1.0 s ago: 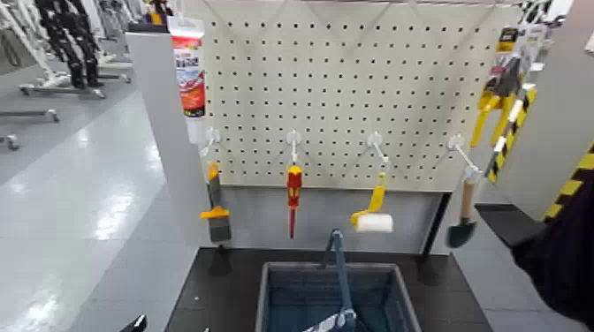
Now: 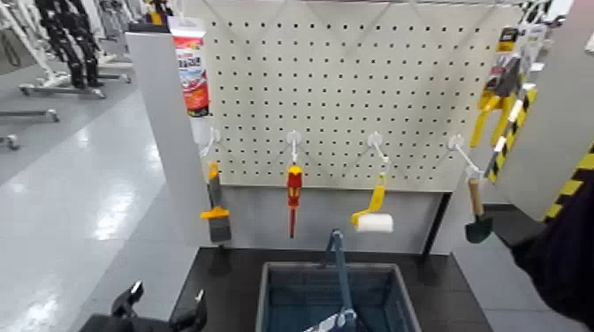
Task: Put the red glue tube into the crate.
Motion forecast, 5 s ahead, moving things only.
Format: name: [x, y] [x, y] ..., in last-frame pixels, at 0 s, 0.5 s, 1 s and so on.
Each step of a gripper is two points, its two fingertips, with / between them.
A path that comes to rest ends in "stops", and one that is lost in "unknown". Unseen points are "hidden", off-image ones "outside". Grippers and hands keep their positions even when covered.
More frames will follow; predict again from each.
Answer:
red and white glue tube: [193, 79] [190, 79] [191, 78] [191, 78] [191, 78] [191, 78] [192, 78] [194, 78] [197, 71] [216, 54] [270, 68]
robot's left gripper: [143, 291]/[204, 298] [150, 232]/[207, 243] [146, 179]/[200, 190] [143, 126]/[191, 140] [152, 89]/[194, 104] [168, 76]/[199, 90] [190, 77]/[211, 89] [205, 74]/[211, 77] [204, 71]/[207, 73] [223, 37]/[226, 38] [285, 66]/[288, 66]

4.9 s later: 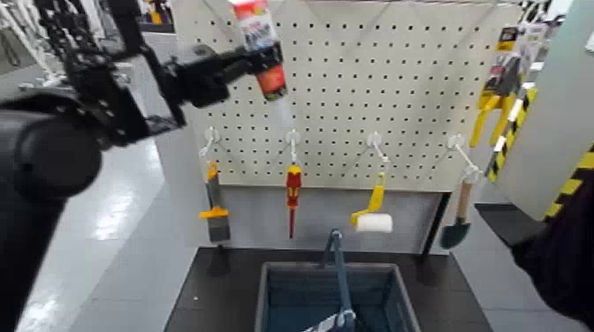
red and white glue tube: [265, 57] [291, 113] [302, 166] [310, 214] [310, 243] [309, 263] [307, 285] [315, 327] stops
robot's left gripper: [277, 53]/[279, 54] [302, 112]/[304, 113] [314, 171]/[316, 172] [320, 209]/[321, 210] [318, 236]/[320, 237] [317, 256]/[319, 257] [314, 265]/[319, 268] [300, 260]/[318, 270] [289, 253]/[312, 268] [239, 245]/[278, 269] [171, 287]/[227, 306]

